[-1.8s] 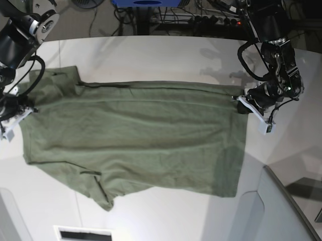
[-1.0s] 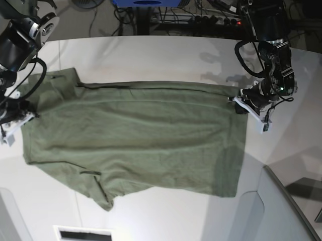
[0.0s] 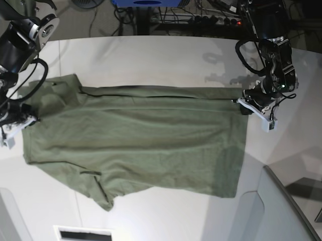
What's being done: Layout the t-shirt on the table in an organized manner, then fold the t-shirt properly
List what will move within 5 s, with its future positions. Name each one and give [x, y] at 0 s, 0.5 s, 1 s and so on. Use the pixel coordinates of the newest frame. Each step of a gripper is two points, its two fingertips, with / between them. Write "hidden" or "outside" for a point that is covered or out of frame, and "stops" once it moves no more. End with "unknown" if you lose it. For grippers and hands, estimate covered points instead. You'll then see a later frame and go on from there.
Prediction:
robot's left gripper: [244, 112]/[244, 113] [244, 113]/[243, 113] [270, 124]/[250, 127] [284, 93]/[260, 92] [284, 85]/[261, 85] [284, 84]/[261, 84] [284, 85]/[261, 84] [281, 79]/[258, 79] stops
robot's right gripper: [35, 125]/[35, 125] [34, 127]/[33, 126] [27, 138]/[13, 133] [43, 96]/[30, 90] [46, 94]/[36, 89] [40, 94]/[39, 93] [54, 127]/[53, 127] [53, 152]/[49, 151] [39, 121]/[26, 113] [41, 110]/[28, 103] [42, 104]/[32, 99]

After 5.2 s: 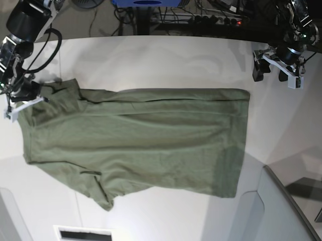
robot's left gripper: [279, 80]/[257, 80] [279, 80]/[257, 80] [279, 80]/[257, 80] [272, 87]/[249, 83] [258, 83]/[252, 84] [262, 80]/[248, 81] [263, 79]/[246, 81] [258, 90]/[241, 93] [247, 100]/[247, 100] [248, 100]/[248, 100] [250, 103]/[250, 103]
robot's right gripper: [37, 102]/[37, 102] [36, 135]/[35, 135] [53, 163]/[53, 162] [40, 160]/[26, 151] [24, 103]/[19, 88] [28, 110]/[25, 95] [30, 100]/[30, 99] stops

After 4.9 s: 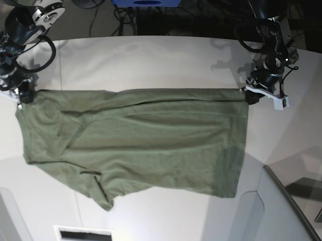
robot's left gripper: [250, 103]/[250, 103] [255, 101]/[254, 101] [256, 104]/[255, 104] [249, 106]/[249, 106] [238, 117]/[238, 117] [242, 131]/[242, 131] [246, 99]/[246, 99] [246, 99]/[246, 99] [242, 97]/[242, 97] [247, 97]/[247, 97] [245, 102]/[245, 102]

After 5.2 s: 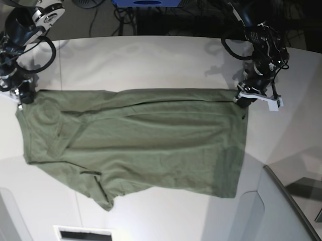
robot's left gripper: [242, 106]/[242, 106] [232, 112]/[232, 112] [229, 119]/[229, 119] [241, 120]/[241, 120] [266, 88]/[266, 88] [252, 83]/[237, 94] [251, 88]/[240, 97] [250, 95]/[239, 105] [250, 95]/[239, 105] [242, 97]/[239, 100] [244, 99]/[243, 99]

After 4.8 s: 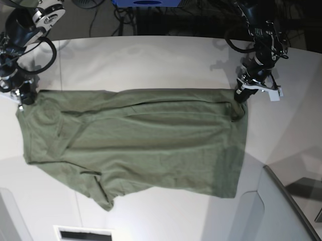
green t-shirt: [135, 140] [138, 144] [140, 147] [143, 151] [143, 140] [143, 130] [144, 121] [145, 113] [146, 109] stops
robot's left gripper: [240, 98]/[239, 99] [253, 100]/[252, 101] [253, 107]/[253, 107] [258, 124]/[257, 124] [256, 106]/[256, 106] [258, 91]/[257, 92] [259, 80]/[258, 81] [265, 77]/[264, 77] [263, 68]/[263, 68] [263, 66]/[262, 66] [269, 64]/[259, 68]
robot's right gripper: [32, 101]/[32, 100] [33, 103]/[33, 102] [29, 122]/[29, 122] [17, 138]/[17, 138] [23, 118]/[23, 118] [26, 94]/[26, 93] [30, 82]/[29, 82] [33, 69]/[33, 68] [33, 63]/[33, 62] [33, 63]/[33, 62] [36, 67]/[29, 58]

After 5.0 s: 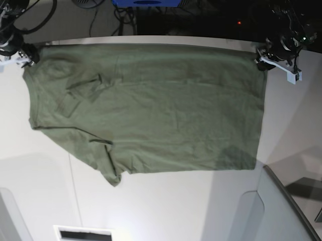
robot's left gripper: [269, 64]/[259, 68] [281, 56]/[266, 65] [305, 93]/[295, 95] [263, 117]/[263, 117] [236, 115]/[236, 115] [197, 121]/[197, 121] [218, 118]/[218, 118] [255, 115]/[255, 115] [257, 114]/[256, 114] [254, 110]/[254, 110] [253, 105]/[253, 105]
robot's right gripper: [36, 67]/[29, 58] [24, 75]/[16, 65] [21, 104]/[11, 96] [43, 136]/[30, 134] [71, 130]/[70, 130] [75, 126]/[75, 126] [82, 133]/[68, 139] [85, 133]/[71, 139] [80, 135]/[77, 136] [81, 134]/[72, 138] [79, 135]/[77, 136]

